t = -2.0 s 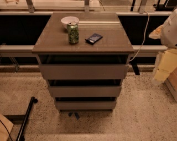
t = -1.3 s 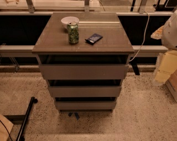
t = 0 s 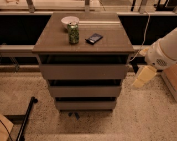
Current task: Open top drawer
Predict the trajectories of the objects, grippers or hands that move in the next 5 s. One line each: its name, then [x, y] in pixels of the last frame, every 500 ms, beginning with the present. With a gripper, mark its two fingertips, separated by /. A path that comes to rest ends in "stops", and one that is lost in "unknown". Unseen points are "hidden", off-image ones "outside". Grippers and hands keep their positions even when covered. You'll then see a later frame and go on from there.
robot gripper: [140, 53]/[133, 88] [135, 54]/[127, 86] [132, 54]/[123, 86] [128, 54]/[117, 84] [126, 53]/[114, 82] [123, 55]/[110, 82] [119, 57]/[105, 81] [116, 59]/[103, 79] [113, 57]/[101, 75] [113, 56]/[100, 74] [110, 57]/[98, 72]

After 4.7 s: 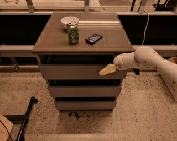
gray top drawer: [84, 67] [84, 67] [84, 67] [84, 68] [84, 68] [84, 69] [84, 70] [84, 71] stops
robot gripper: [112, 56]/[100, 74] [108, 57]/[97, 72] [105, 60]/[97, 69] [103, 63]/[98, 70] [102, 65]/[98, 71] [102, 65]/[99, 71] [103, 67]/[102, 70] [105, 68]/[102, 73] [109, 68]/[101, 81] [112, 68]/[100, 85] [112, 69]/[102, 82]

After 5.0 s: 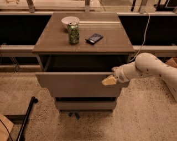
gray top drawer: [84, 72] [84, 72] [84, 73] [84, 73] [84, 73] [84, 73] [84, 74] [84, 76] [83, 78] stops
robot gripper: [112, 69]/[102, 82] [110, 72]/[105, 79] [109, 73]/[105, 79] [108, 73]/[105, 79] [108, 73]/[104, 79] [111, 72]/[101, 90] [113, 74]/[102, 94] [112, 79]/[105, 90] [110, 83]/[106, 90] [108, 85]/[106, 91] [108, 85]/[106, 91]

